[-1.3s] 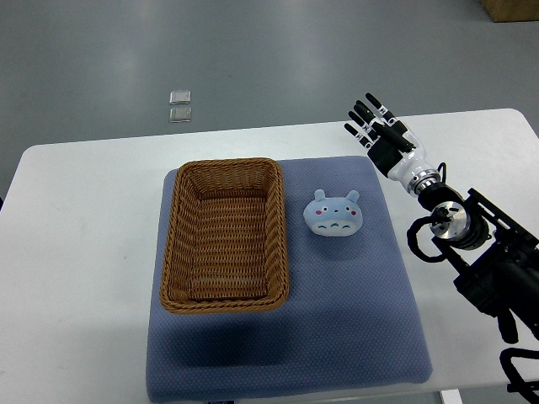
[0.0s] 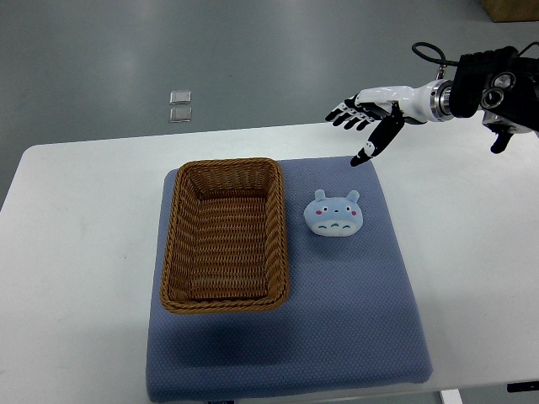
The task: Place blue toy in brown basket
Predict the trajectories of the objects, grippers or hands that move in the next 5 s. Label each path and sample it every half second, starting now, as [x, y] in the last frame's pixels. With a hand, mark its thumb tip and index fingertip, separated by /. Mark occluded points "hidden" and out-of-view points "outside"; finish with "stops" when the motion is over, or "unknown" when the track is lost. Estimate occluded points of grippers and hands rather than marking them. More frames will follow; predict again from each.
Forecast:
blue plush toy: [333, 215] [333, 215] [334, 216] [337, 217] [332, 217] [292, 212] [252, 206] [231, 209] [233, 220] [227, 222] [227, 220]
black and white five-fingered robot hand: [353, 163]/[327, 119] [345, 192]/[316, 150] [340, 212]/[312, 173] [339, 219]/[321, 183] [330, 224]/[320, 190] [290, 218]/[279, 184] [249, 212]/[238, 178] [229, 215]/[218, 180] [234, 227]/[219, 192] [225, 221]/[202, 188] [226, 108]/[214, 68]

